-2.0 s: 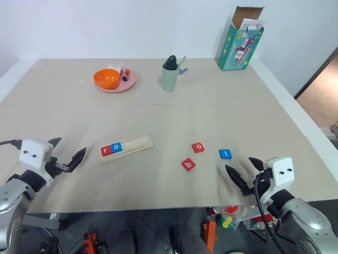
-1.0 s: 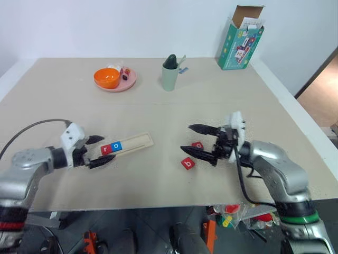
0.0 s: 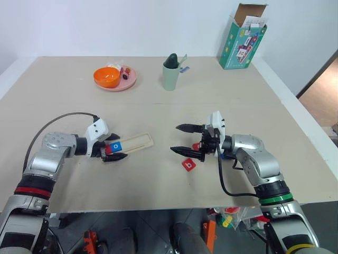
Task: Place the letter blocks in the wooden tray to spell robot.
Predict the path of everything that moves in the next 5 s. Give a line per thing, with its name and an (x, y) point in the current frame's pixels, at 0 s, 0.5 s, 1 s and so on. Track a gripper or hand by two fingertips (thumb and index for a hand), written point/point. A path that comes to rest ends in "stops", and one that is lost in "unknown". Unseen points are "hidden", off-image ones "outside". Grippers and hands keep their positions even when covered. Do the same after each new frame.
wooden tray: (126, 146) (127, 145) (135, 147) (150, 150) (155, 150) stops
red letter r block: (106, 149) (107, 148) (114, 149) (129, 150) (135, 148) stops
blue letter o block: (116, 147) (117, 145) (124, 147) (139, 149) (144, 148) stops
red letter b block: (189, 165) (189, 164) (190, 164) (191, 165) (192, 165) (192, 165) (193, 165) (192, 162) (191, 163) (190, 162) (193, 158)
left gripper: (120, 138)/(128, 155) (122, 137)/(127, 153) (130, 139)/(134, 155) (145, 141)/(147, 160) (152, 140)/(151, 159) (150, 139)/(149, 159) (145, 137)/(146, 163) (147, 148)/(154, 175) (145, 154)/(154, 180) (145, 155)/(154, 182) (146, 158)/(154, 185)
right gripper: (170, 148)/(175, 128) (171, 148)/(177, 128) (173, 149)/(179, 128) (176, 149)/(183, 129) (179, 152)/(186, 131) (180, 153)/(187, 132) (183, 168)/(192, 145) (181, 163)/(197, 147) (179, 164)/(197, 153) (183, 162)/(193, 158) (185, 157)/(197, 155)

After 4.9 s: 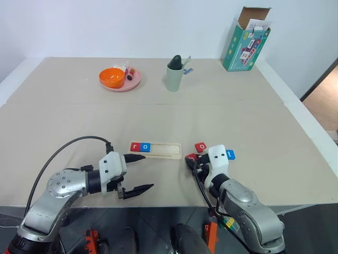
red letter b block: (192, 158) (196, 157) (196, 158) (196, 158) (196, 158) (192, 158) (181, 155) (163, 148) (155, 148) stops
left gripper: (146, 157)/(154, 184) (148, 159)/(155, 187) (150, 161)/(156, 189) (151, 161)/(157, 188) (148, 163)/(156, 190) (148, 162)/(156, 189) (147, 161)/(155, 188) (133, 148)/(147, 169) (130, 147)/(144, 167) stops
right gripper: (185, 157)/(196, 155) (184, 158)/(199, 156) (195, 156)/(207, 139) (193, 168)/(190, 145) (193, 169)/(190, 149) (188, 166)/(186, 152) (176, 160)/(176, 149) (157, 152)/(159, 142) (149, 152)/(151, 143) (148, 152)/(150, 142) (145, 156)/(149, 140)
human hand on the left: outside outside outside (1, 170)/(9, 161) (5, 180)/(20, 158) outside outside outside outside outside outside

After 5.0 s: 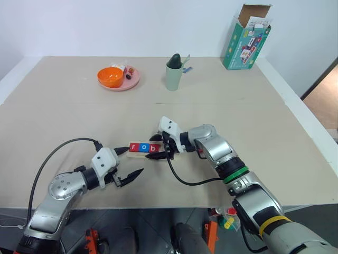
wooden tray: (154, 151) (156, 151) (153, 151) (152, 151) (152, 151) (152, 151) (151, 151) (151, 151) (152, 151) (152, 151) (147, 152)
red letter r block: (134, 148) (136, 148) (133, 148) (132, 148) (132, 148) (132, 148) (131, 148) (131, 148) (131, 148) (131, 148) (127, 153)
blue letter o block: (144, 148) (146, 148) (143, 148) (142, 148) (142, 148) (142, 148) (141, 149) (141, 149) (141, 149) (141, 148) (137, 151)
red letter b block: (154, 149) (156, 149) (152, 149) (152, 149) (152, 149) (151, 149) (151, 149) (151, 149) (151, 149) (151, 149) (147, 149)
red letter o block: (202, 148) (204, 148) (199, 146) (198, 147) (194, 153) (193, 155) (193, 156) (193, 156) (185, 155) (173, 153) (165, 147)
left gripper: (130, 148)/(144, 168) (142, 150)/(152, 175) (149, 151)/(155, 178) (149, 154)/(154, 180) (148, 154)/(153, 180) (146, 155)/(151, 181) (147, 154)/(153, 180) (147, 156)/(153, 182) (146, 157)/(152, 182) (143, 155)/(151, 180) (140, 146)/(152, 168)
right gripper: (145, 156)/(149, 140) (167, 114)/(185, 107) (191, 142)/(204, 142) (192, 148)/(203, 145) (189, 155)/(200, 152) (183, 156)/(194, 153) (186, 153)/(196, 138) (189, 159)/(191, 145) (183, 161)/(183, 150) (172, 158)/(172, 148) (163, 153)/(164, 142)

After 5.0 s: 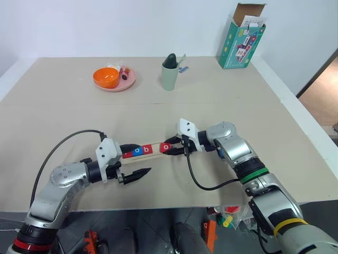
red letter o block: (165, 147) (163, 148) (158, 147) stops
left gripper: (140, 146)/(152, 168) (137, 149)/(148, 171) (136, 149)/(148, 171) (136, 150)/(148, 171) (135, 150)/(147, 172) (135, 151)/(147, 172) (135, 152)/(147, 173) (137, 148)/(150, 168) (136, 148)/(149, 168) (136, 149)/(149, 169) (140, 151)/(151, 174)
right gripper: (163, 153)/(164, 142) (161, 154)/(162, 142) (156, 152)/(157, 141) (156, 154)/(156, 139) (156, 156)/(154, 137) (155, 157)/(153, 137) (152, 143)/(153, 131) (155, 151)/(156, 149) (156, 152)/(157, 149) (156, 150)/(157, 148) (191, 128)/(204, 117)

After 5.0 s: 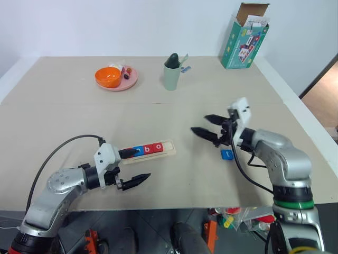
blue letter t block: (227, 155) (226, 154) (224, 155) (207, 148) (194, 145) (189, 148) (183, 151) (181, 150) (180, 149) (174, 146) (169, 146)
left gripper: (140, 151)/(151, 174) (147, 148)/(157, 172) (148, 148)/(158, 172) (148, 150)/(157, 174) (147, 152)/(156, 176) (146, 152)/(155, 176) (145, 153)/(154, 177) (144, 153)/(153, 177) (142, 154)/(152, 178) (140, 154)/(151, 177) (138, 152)/(150, 175)
right gripper: (191, 128)/(204, 117) (211, 144)/(226, 148) (214, 150)/(228, 150) (200, 146)/(212, 144) (190, 143)/(203, 137) (192, 139)/(208, 131) (194, 135)/(213, 125) (185, 146)/(194, 133) (180, 152)/(182, 141) (174, 152)/(173, 141) (169, 152)/(168, 141)

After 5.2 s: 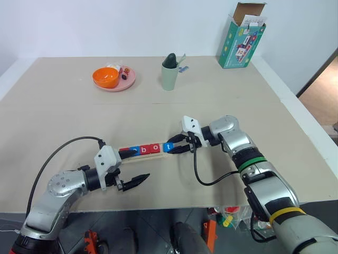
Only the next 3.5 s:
left gripper: (137, 151)/(150, 174) (136, 148)/(149, 169) (137, 150)/(150, 171) (137, 150)/(150, 172) (137, 150)/(150, 172) (137, 151)/(150, 173) (134, 149)/(147, 170) (121, 140)/(137, 157)
right gripper: (167, 152)/(167, 142) (164, 152)/(164, 142) (163, 152)/(163, 141) (162, 151)/(162, 140) (162, 151)/(162, 140) (162, 154)/(162, 141) (164, 153)/(163, 134) (167, 134)/(174, 116)

